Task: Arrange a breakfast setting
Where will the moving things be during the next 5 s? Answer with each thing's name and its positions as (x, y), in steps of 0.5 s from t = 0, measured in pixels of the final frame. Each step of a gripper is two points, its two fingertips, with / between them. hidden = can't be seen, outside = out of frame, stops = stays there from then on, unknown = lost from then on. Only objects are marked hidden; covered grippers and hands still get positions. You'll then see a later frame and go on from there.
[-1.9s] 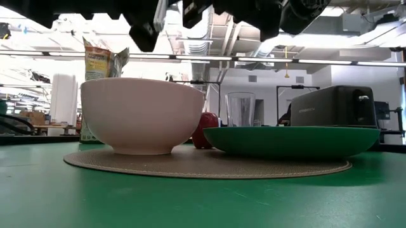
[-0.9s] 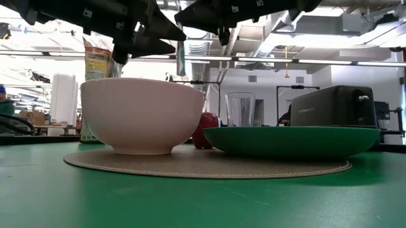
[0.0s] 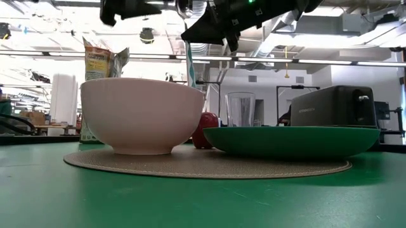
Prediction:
spoon with green and white patterned handle: (188, 39) (188, 40) (188, 40) (167, 35) (117, 24) (55, 51) (36, 113) (44, 140) (47, 143) (48, 144) (50, 146)
robot's left gripper: (162, 11)/(172, 0) (172, 7)/(184, 1) (184, 11)/(189, 8) (187, 3)/(187, 3) outside (96, 39)/(96, 39) (73, 111)/(73, 111) (79, 139)/(79, 138) (80, 147)/(80, 147) (84, 148)/(86, 146) (85, 146)/(92, 139)
robot's right gripper: (184, 37)/(185, 39) (184, 37)/(185, 39) (184, 37)/(185, 39) (183, 34)/(187, 39) (222, 8)/(224, 19) (237, 27)/(237, 37) (242, 51)/(242, 59) (243, 53)/(243, 60) (243, 52)/(242, 60) (242, 55)/(243, 62) (244, 62)/(245, 69)

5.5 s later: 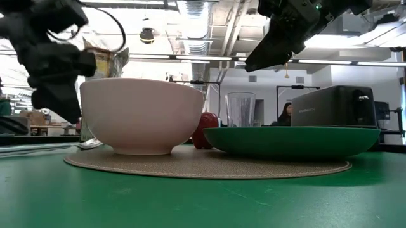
robot's left gripper: (76, 122)/(78, 117) (34, 127)/(29, 120) outside outside outside (41, 118)/(38, 115) (57, 145)/(53, 144) (57, 148)/(54, 147) (63, 143)/(61, 143) (80, 82)/(78, 79) (117, 21)/(116, 19)
robot's right gripper: (245, 64)/(246, 71) (246, 64)/(246, 70) (243, 59)/(243, 66) (244, 58)/(244, 66) (244, 58)/(244, 66) (244, 59)/(244, 66) (244, 59)/(244, 66) (244, 59)/(244, 66) (244, 59)/(244, 66) (244, 58)/(243, 66) (245, 33)/(243, 41)

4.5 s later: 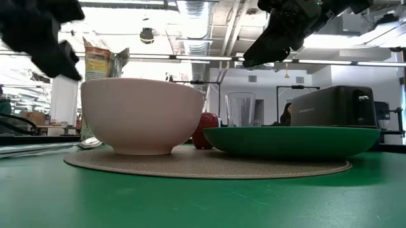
robot's left gripper: (80, 82)/(78, 79) (117, 21)/(116, 19) (140, 27)/(140, 27) (129, 25)/(129, 25) (116, 39)/(115, 38) (102, 38)/(101, 38) (101, 47)/(101, 47) stops
robot's right gripper: (244, 58)/(243, 66) (245, 33)/(243, 41) (290, 20)/(290, 20) (318, 20)/(317, 21) (320, 35)/(319, 36) (320, 50)/(320, 51) (321, 58)/(321, 59) (321, 61)/(320, 62) stops

